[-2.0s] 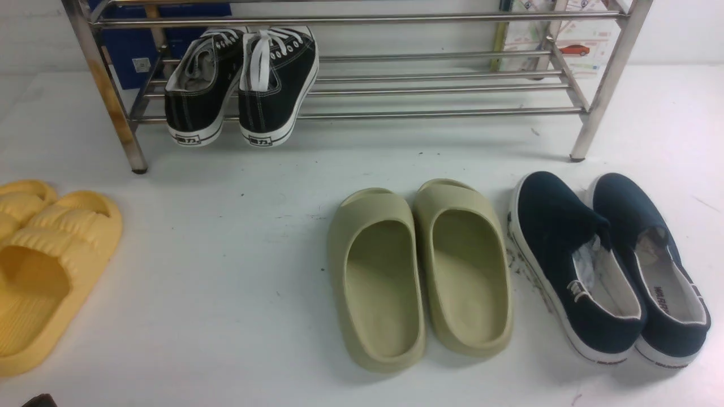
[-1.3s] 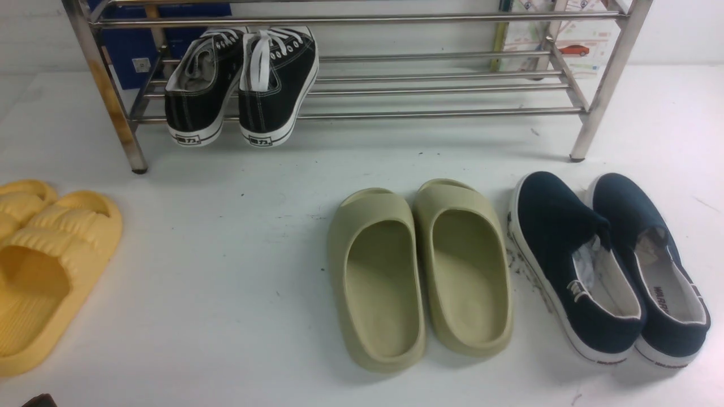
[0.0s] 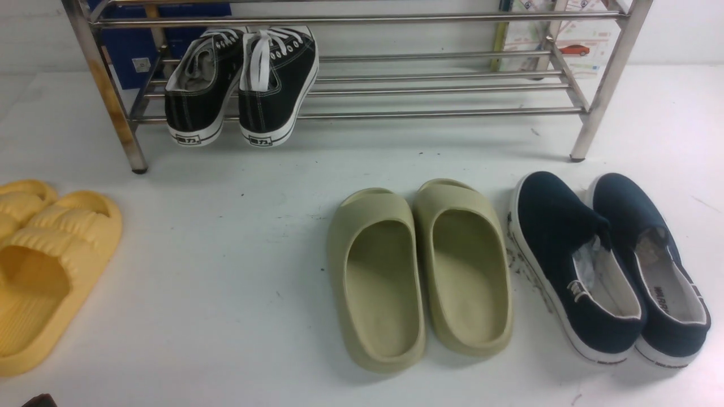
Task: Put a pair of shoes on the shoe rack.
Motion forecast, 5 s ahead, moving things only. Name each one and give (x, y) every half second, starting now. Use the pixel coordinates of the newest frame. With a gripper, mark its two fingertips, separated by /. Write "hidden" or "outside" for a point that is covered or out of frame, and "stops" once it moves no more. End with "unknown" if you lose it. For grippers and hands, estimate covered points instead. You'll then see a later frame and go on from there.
navy slip-on shoe: (575, 268) (575, 268) (575, 268) (585, 255) (596, 243) (544, 174) (507, 139) (485, 125) (480, 109) (484, 104) (475, 101)
robot's right gripper: outside (655, 244)/(658, 242) (568, 314)/(609, 295) (569, 324)/(573, 322) (594, 288)/(598, 286) (535, 190)/(539, 188) (500, 168)/(504, 167) (473, 159)/(477, 158) (474, 143)/(478, 142) (466, 133)/(470, 132) (460, 126)/(466, 124)

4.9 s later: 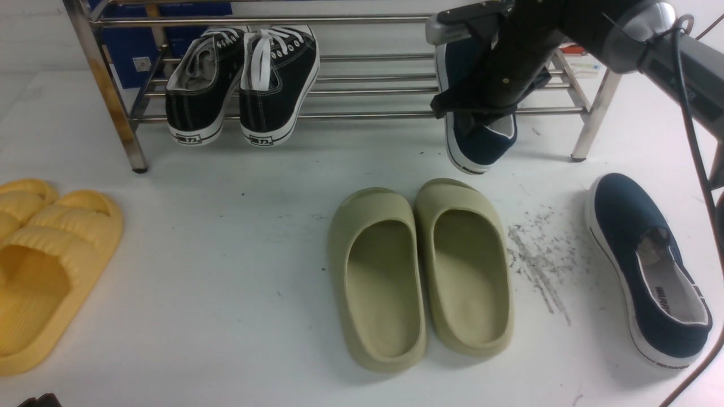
navy slip-on shoe: (476, 102) (469, 98) (465, 96) (465, 96) (458, 79) stops
navy slip-on shoe: (647, 270) (647, 270) (647, 270) (647, 270) (647, 270) (647, 270) (647, 270) (647, 270) (648, 270) (638, 238) (611, 156)
robot's right gripper: (462, 129)/(467, 127) (445, 103)/(478, 95) (459, 97)/(487, 89) (495, 167)/(495, 167) (470, 135)/(470, 135) (464, 136)/(465, 136) (471, 126)/(501, 117) (616, 216)/(661, 198) (632, 308)/(676, 293) (634, 321)/(638, 320) (624, 196)/(628, 195)

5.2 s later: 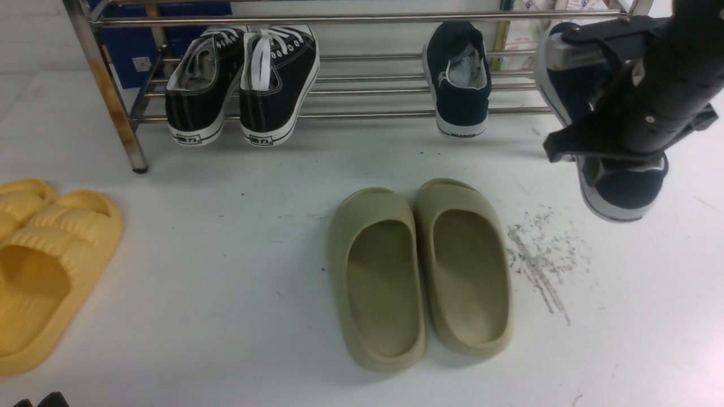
navy slip-on shoe: (601, 123) (558, 103) (528, 86) (529, 77) (530, 72) stops
robot's right gripper: (588, 175)/(591, 174) (543, 149)/(546, 148) (513, 131)/(516, 131) (507, 112)/(511, 111) (497, 109)/(502, 108) (497, 98)/(535, 91) (530, 102)/(563, 92) (562, 94)/(593, 90) (541, 89)/(570, 89) (543, 108)/(547, 109) (556, 102)/(560, 102)

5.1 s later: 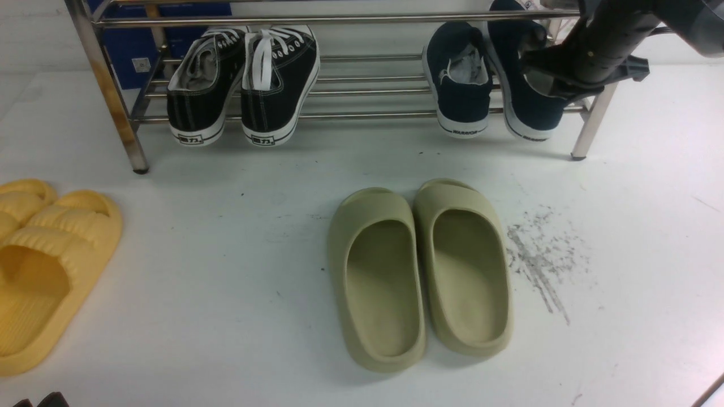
robot's right gripper: (554, 100)/(558, 100) (534, 87)/(562, 90) (551, 60)/(587, 61) (536, 114)/(556, 115) (557, 105)/(560, 105) (552, 101)/(559, 101) (552, 69)/(594, 67) (514, 124)/(518, 124) (520, 95)/(520, 95) (549, 135)/(549, 135) (530, 132)/(531, 132)

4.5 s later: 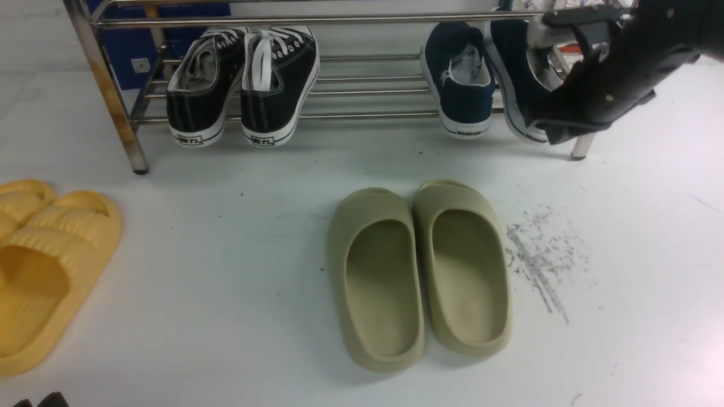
navy slip-on shoe: (528, 76) (525, 71) (518, 60) (518, 65) stops
robot's right gripper: (549, 135)/(549, 135) (530, 132)/(531, 132) (520, 114)/(521, 114) (533, 103)/(534, 102) (587, 103)/(589, 103) outside outside outside outside outside outside

